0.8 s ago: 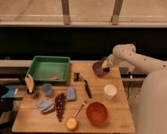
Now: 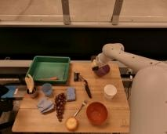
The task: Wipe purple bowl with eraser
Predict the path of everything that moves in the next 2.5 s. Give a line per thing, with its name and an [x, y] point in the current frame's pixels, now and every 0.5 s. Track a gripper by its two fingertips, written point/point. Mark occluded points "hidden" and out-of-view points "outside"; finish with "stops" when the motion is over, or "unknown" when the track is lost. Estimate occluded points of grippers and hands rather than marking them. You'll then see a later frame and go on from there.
black eraser: [96, 68] [103, 71] [105, 68] [105, 69] [105, 71] [105, 71]
robot's right gripper: [97, 66]/[98, 66] [102, 69]/[103, 69] [106, 66]/[107, 66] [100, 64]/[101, 64] [99, 69]/[100, 69] [106, 68]/[107, 69]

